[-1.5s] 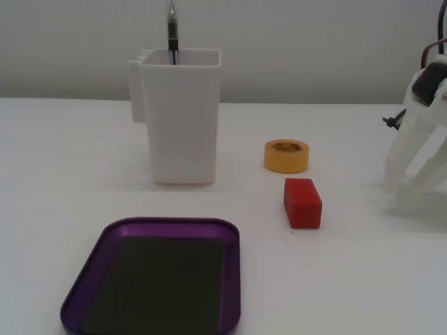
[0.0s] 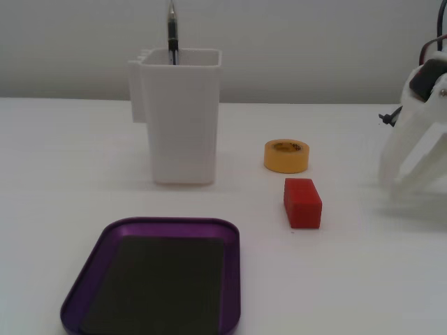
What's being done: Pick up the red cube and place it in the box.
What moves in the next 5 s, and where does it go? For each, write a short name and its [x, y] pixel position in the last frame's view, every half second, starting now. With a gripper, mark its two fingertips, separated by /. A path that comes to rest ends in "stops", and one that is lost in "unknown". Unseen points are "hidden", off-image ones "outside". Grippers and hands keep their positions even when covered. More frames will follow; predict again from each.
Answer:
red block: [302, 202] [302, 202] [302, 202] [302, 202] [302, 202] [318, 202] [330, 174] [324, 133] [230, 174] [171, 231] [190, 267]
gripper: [386, 181]/[385, 180] [380, 170]/[376, 166] [358, 121]/[343, 106] [344, 152]/[320, 148] [323, 190]/[283, 187] [318, 218]/[294, 217] [320, 197]/[311, 197] [335, 142]/[328, 137] [231, 208]/[221, 203] [164, 238]/[153, 235] [197, 241]/[166, 235]

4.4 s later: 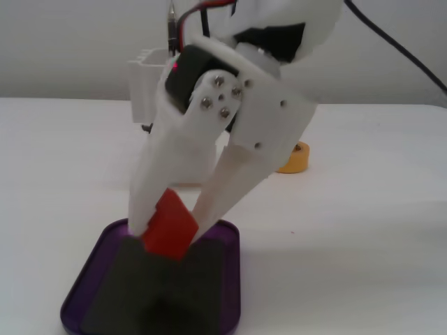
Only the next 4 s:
red block: [166, 222] [190, 267] stops
gripper: [161, 227]/[151, 222] [199, 252]/[172, 248] [233, 168]/[196, 162] [334, 73]/[302, 61] [383, 82]/[358, 70] [386, 141]/[367, 126] [389, 180]/[368, 165] [389, 189]/[369, 175] [393, 194]/[388, 190]

